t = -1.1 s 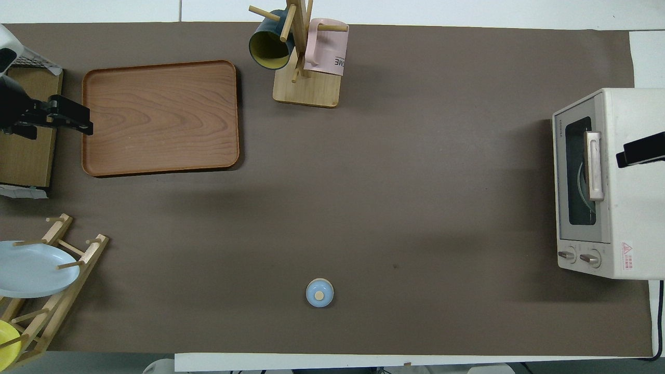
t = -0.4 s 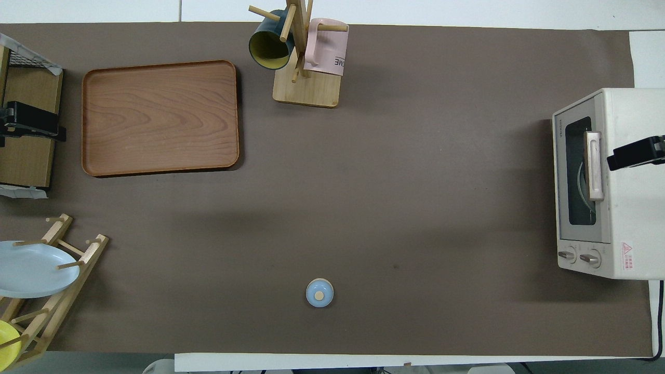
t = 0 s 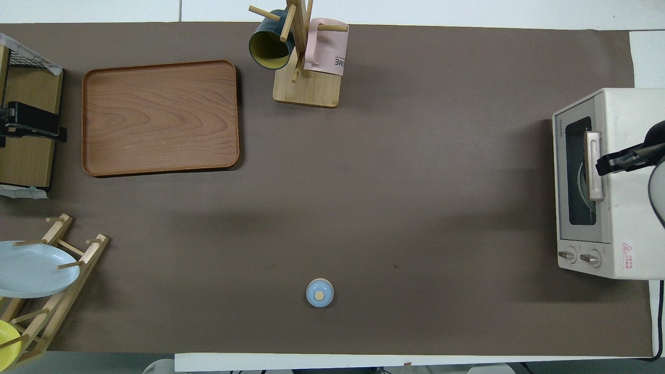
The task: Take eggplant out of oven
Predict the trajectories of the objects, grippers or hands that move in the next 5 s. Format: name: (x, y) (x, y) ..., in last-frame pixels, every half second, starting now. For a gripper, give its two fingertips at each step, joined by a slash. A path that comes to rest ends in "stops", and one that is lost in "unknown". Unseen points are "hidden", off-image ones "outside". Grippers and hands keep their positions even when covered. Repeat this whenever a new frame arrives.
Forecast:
toaster oven door: (580, 169) (580, 169) (535, 173) (524, 177) stops
light green plate: (582, 186) (582, 186) (582, 186) (582, 186) (582, 186) hidden hidden hidden hidden (433, 173) (317, 190)
dark purple eggplant: hidden hidden hidden hidden hidden hidden hidden hidden hidden (448, 155) (331, 181)
robot's right gripper: (623, 165)/(601, 170) (596, 169)/(596, 169) (501, 161)/(501, 161) (478, 159)/(475, 160) (520, 173)/(492, 175) (537, 183)/(510, 186) (541, 182)/(515, 187) (540, 187)/(524, 192) (512, 183)/(510, 184) (369, 184)/(368, 184) (273, 194)/(270, 194)

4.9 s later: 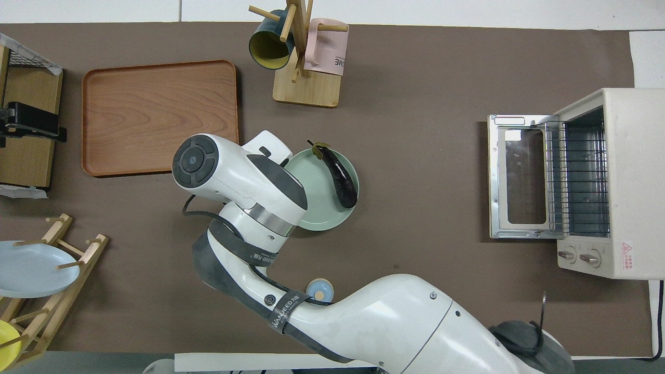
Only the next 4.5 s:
toaster oven door: (524, 177) (524, 177) (524, 177) (524, 177) (528, 176) (555, 171) (580, 169) stops
dark purple eggplant: (338, 176) (308, 202) (308, 203) (308, 203) (308, 202) (304, 196) (262, 171) (217, 151) (195, 141) (194, 141)
robot's left gripper: (58, 134)/outside (58, 134)/outside (126, 151)/(73, 162) (279, 189)/(243, 212) (310, 180)/(284, 204) (304, 183)/(295, 191) (216, 135)/(205, 140) (219, 134)/(202, 141) (197, 124)/(158, 133) (134, 107)/(91, 109)
robot's right gripper: (282, 193)/(281, 193) (281, 172)/(268, 171) (424, 132)/(423, 132) (477, 175)/(476, 175) (487, 177)/(486, 177) (556, 168)/(554, 168) (619, 149)/(594, 154) (655, 145)/(594, 151) outside/(614, 147) outside/(615, 145)

